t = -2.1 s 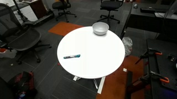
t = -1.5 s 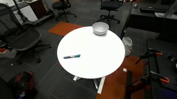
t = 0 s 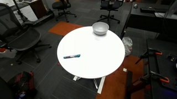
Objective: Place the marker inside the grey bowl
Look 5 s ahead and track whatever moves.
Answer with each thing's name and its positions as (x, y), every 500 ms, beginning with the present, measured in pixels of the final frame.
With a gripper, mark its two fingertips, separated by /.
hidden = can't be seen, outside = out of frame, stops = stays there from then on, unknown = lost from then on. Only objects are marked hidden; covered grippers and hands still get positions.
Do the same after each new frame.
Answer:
gripper: (103, 1)/(109, 8) (90, 14)/(95, 23) (81, 23)/(85, 31) (74, 30)/(76, 40) (71, 38)/(73, 47) (72, 44)/(74, 53) (71, 47)/(72, 55) (70, 47)/(71, 56) (71, 49)/(72, 58) (71, 52)/(72, 59) (71, 55)/(71, 57)

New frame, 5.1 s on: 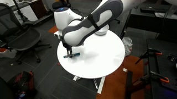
teal marker: (72, 55) (69, 50) (69, 40) (73, 31) (86, 22) (93, 19) (99, 17) (100, 19) (99, 23) (98, 27) (99, 29)
gripper: (71, 55)/(71, 57) (68, 50)/(68, 52) (67, 39)/(66, 41) (71, 30)/(71, 32) (84, 21)/(83, 22) (95, 15)/(94, 16) (99, 13)/(98, 14) (100, 17)/(98, 18) (98, 23)/(97, 23) (98, 25)/(96, 25) (98, 21)/(93, 23)

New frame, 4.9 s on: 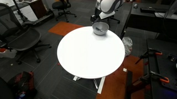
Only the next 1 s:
gripper: (98, 21)/(93, 24) (98, 15)/(91, 18) (103, 12)/(96, 15)

